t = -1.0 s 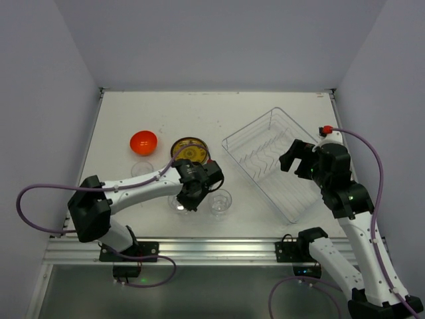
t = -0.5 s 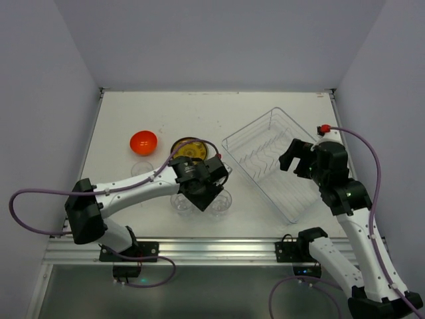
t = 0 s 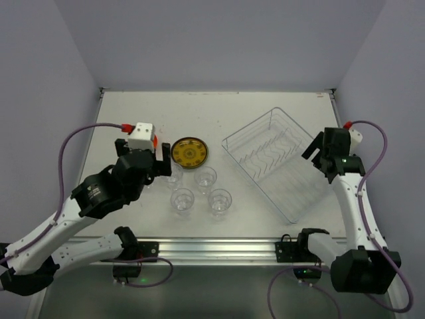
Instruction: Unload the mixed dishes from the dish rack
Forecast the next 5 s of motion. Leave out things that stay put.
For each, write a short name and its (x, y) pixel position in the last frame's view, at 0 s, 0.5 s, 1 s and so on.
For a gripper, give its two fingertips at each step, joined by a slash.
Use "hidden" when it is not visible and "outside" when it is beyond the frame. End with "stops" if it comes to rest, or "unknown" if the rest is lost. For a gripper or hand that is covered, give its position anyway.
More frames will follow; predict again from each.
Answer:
clear plastic cup: (325, 179) (325, 179) (325, 179) (324, 179) (303, 153) (268, 152) (256, 158) (224, 149) (144, 182) (149, 190) (154, 197)
robot's left gripper: (141, 152)/(169, 155) (136, 159)/(164, 161) (146, 161)/(172, 165) (149, 161)/(175, 166) (160, 153)/(184, 159) (233, 159)/(240, 176) (252, 170)/(253, 173) (223, 149)/(223, 149) (156, 189)/(156, 189) (168, 200)/(168, 200) (165, 197)/(165, 197)
robot's right gripper: (310, 156)/(331, 171) (324, 158)/(343, 174) (322, 162)/(340, 178) (320, 168)/(334, 180) (307, 155)/(320, 167) (269, 155)/(273, 154) (263, 169)/(263, 163) (273, 144)/(288, 147) (281, 149)/(299, 155) stops

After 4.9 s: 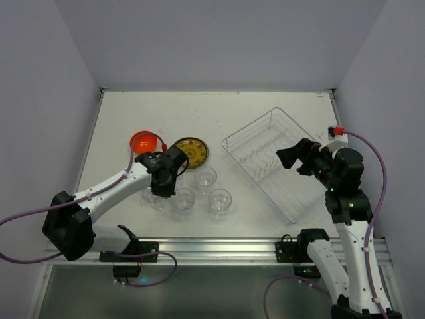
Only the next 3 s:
robot's left gripper: (166, 197)/(166, 197) (160, 196)/(167, 197) (143, 176)/(169, 178) (111, 144)/(138, 139) (76, 162)/(107, 155) (68, 178)/(100, 170) (65, 180)/(97, 171)
robot's right gripper: (279, 152)/(297, 156) (278, 152)/(297, 156) (279, 152)/(298, 155) (289, 151)/(313, 153) (314, 166)/(342, 169) (325, 188)/(353, 188) (322, 186)/(351, 188)

